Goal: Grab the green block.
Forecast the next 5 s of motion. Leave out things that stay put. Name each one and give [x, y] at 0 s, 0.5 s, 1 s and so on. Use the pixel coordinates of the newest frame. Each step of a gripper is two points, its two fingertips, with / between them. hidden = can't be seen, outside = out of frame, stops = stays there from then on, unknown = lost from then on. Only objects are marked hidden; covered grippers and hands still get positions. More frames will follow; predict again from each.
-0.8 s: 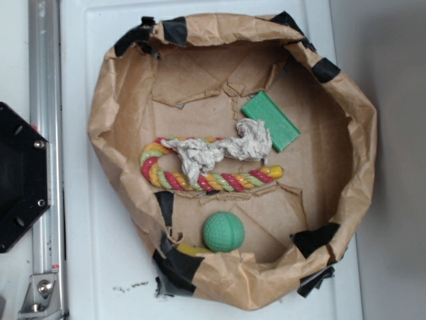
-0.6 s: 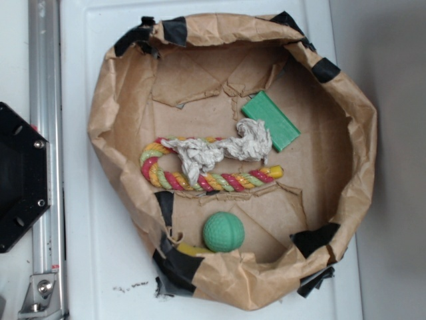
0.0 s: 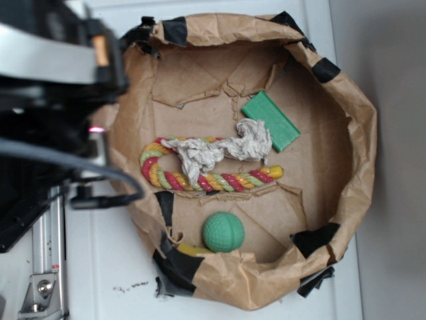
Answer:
green block: [271, 121] [271, 122] [271, 124] [272, 126] [267, 128] [256, 130] [251, 130] [248, 129] [250, 124] hidden [253, 109]
crumpled white paper: [220, 149] [220, 149] [217, 150] [215, 152] [214, 153] [207, 155] [200, 154] [195, 152] [195, 149] [198, 142] [202, 140]
green dimpled ball: [224, 232] [224, 232] [227, 231] [230, 230] [238, 220] [247, 223] [248, 226] [248, 227] [247, 225] [238, 213] [238, 215]
black robot gripper: [77, 90]/[70, 143] [202, 98]/[190, 144] [240, 103]/[225, 146] [277, 109]/[260, 148] [280, 112]/[264, 149] [267, 113]/[252, 149] [260, 113]/[245, 148] [255, 113]/[240, 146] [256, 108]/[242, 140] [259, 99]/[245, 130] [259, 94]/[245, 125]

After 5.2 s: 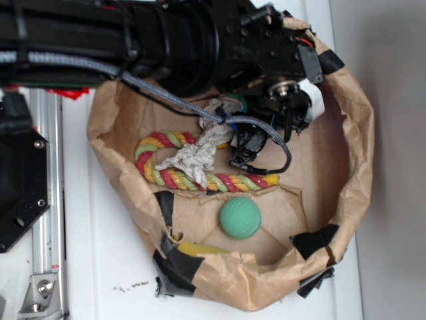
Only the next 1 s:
crumpled white paper: [204, 141] [206, 161] [220, 199]
green dimpled ball: [240, 217] [231, 229] [249, 229]
black robot gripper: [258, 93]/[244, 124] [260, 110]/[248, 141] [266, 155]/[255, 188]

